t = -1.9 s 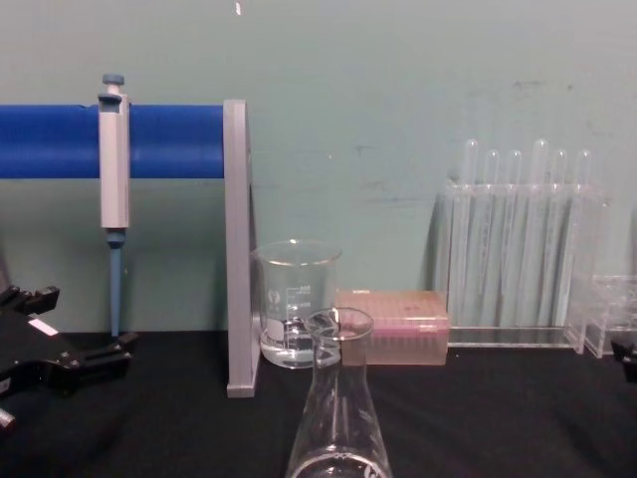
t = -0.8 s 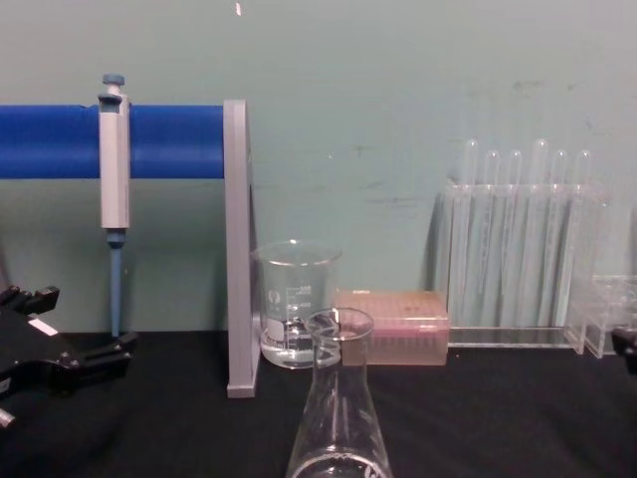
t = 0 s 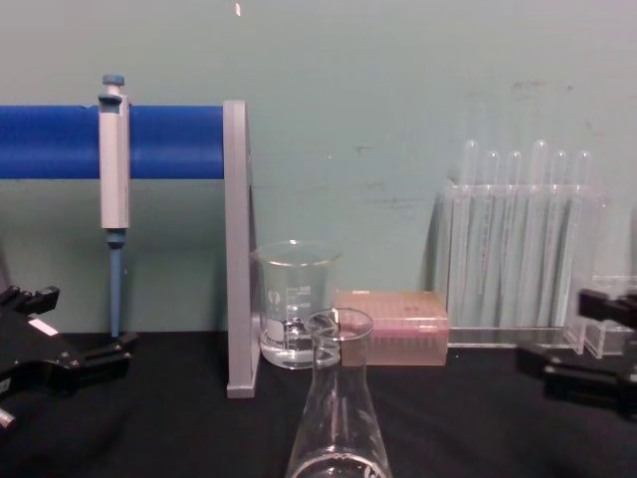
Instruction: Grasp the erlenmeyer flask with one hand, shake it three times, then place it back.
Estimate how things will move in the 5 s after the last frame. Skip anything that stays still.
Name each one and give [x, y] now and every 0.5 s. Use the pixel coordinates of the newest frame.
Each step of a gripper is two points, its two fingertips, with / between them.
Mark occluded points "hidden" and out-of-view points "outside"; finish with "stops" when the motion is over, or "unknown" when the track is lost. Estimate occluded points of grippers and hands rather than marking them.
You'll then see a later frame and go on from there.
robot's right gripper: [521, 352]/[582, 299] [422, 372]/[477, 310] [384, 376]/[438, 317] [361, 372]/[414, 318] [338, 375]/[389, 322] [322, 370]/[372, 318] [307, 373]/[357, 322] [300, 374]/[351, 323] stops

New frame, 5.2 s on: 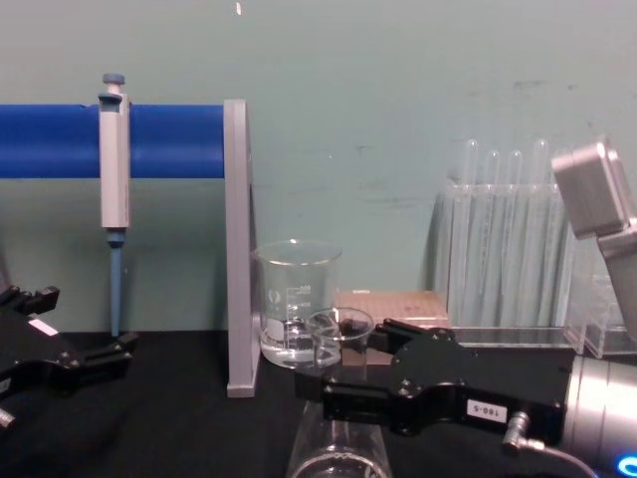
glass erlenmeyer flask: [339, 422] [339, 422] [339, 422] [336, 417] [338, 371] [369, 329] [405, 307] [440, 286] [382, 299] [315, 313] [260, 323]
robot's right gripper: [299, 373]/[344, 328] [311, 361]/[334, 337] [311, 361]/[334, 337] [309, 360]/[332, 336] [311, 295]/[336, 274] [354, 229]/[381, 212] [396, 210]/[424, 195] [425, 208]/[454, 194] [385, 219]/[414, 204] [270, 234]/[299, 217] [229, 238]/[260, 220]

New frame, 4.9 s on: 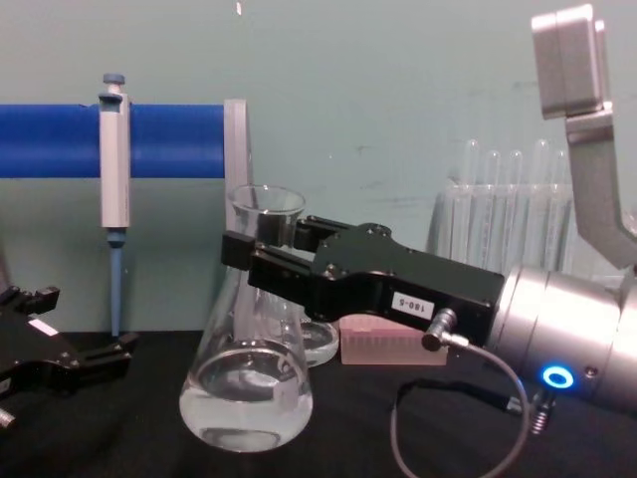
glass erlenmeyer flask: [251, 326] [318, 304] [463, 279] [555, 275] [537, 280] [391, 299] [354, 306] [419, 291] [549, 277] [620, 272] [544, 277]
robot's right gripper: [229, 238]/[259, 220] [289, 223]/[319, 207] [445, 202]/[476, 189] [600, 197]/outside [525, 203]/[560, 191] [363, 220]/[396, 206] [291, 228]/[325, 213] [351, 216]/[387, 202] [529, 199]/[571, 188] outside [512, 199]/[551, 188]

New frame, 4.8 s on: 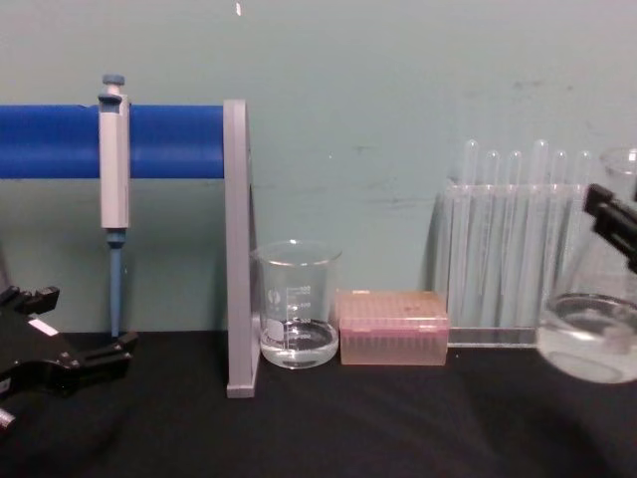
glass erlenmeyer flask: [608, 272] [472, 283] [358, 294] [343, 303] [340, 317] [338, 334] [343, 355] [348, 376] [350, 394] [350, 404] [351, 413]
robot's right gripper: [599, 195]/outside [421, 203]/[458, 192] [338, 212]/[374, 199] [321, 218]/[357, 204] [317, 228]/[352, 214] [313, 251]/[347, 236] [313, 272]/[345, 254] [320, 302]/[351, 282] [321, 320]/[351, 300] [318, 333]/[348, 312] [319, 344]/[347, 324]

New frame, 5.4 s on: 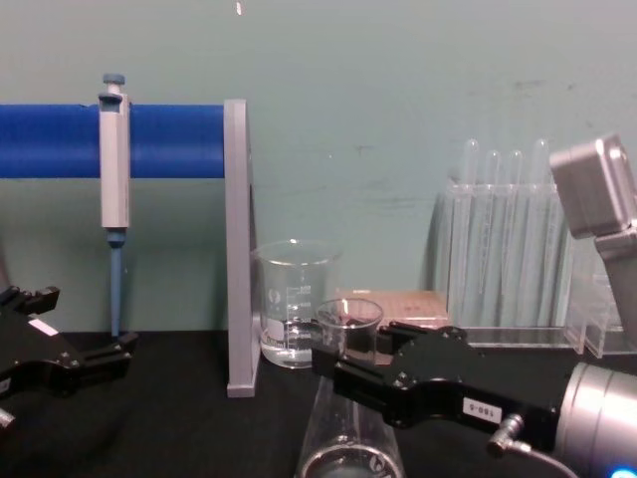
robot's right gripper: [319, 350]/[348, 330] [321, 357]/[350, 336] [321, 357]/[350, 337] [322, 358]/[351, 337] [308, 370]/[363, 330] [305, 372]/[367, 327] [305, 372]/[367, 327] [303, 363]/[366, 321] [320, 365]/[383, 323] [382, 367]/[445, 325] [474, 337]/[544, 302]

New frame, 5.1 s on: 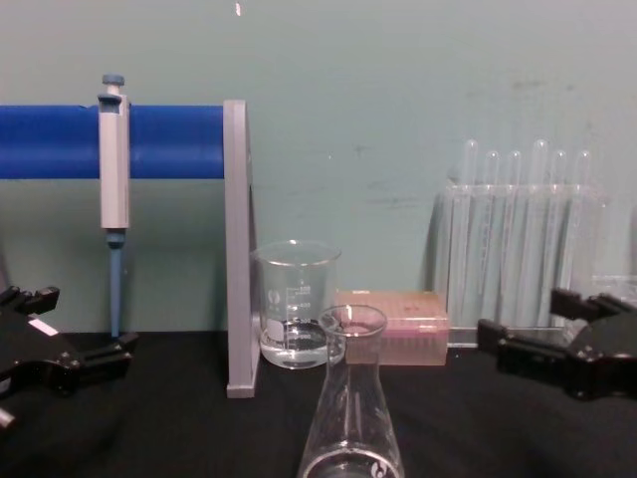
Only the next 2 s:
robot's right gripper: [487, 330]/[559, 297] [526, 319]/[607, 296] [534, 324]/[619, 307] [527, 343]/[609, 327] [514, 349]/[595, 332]

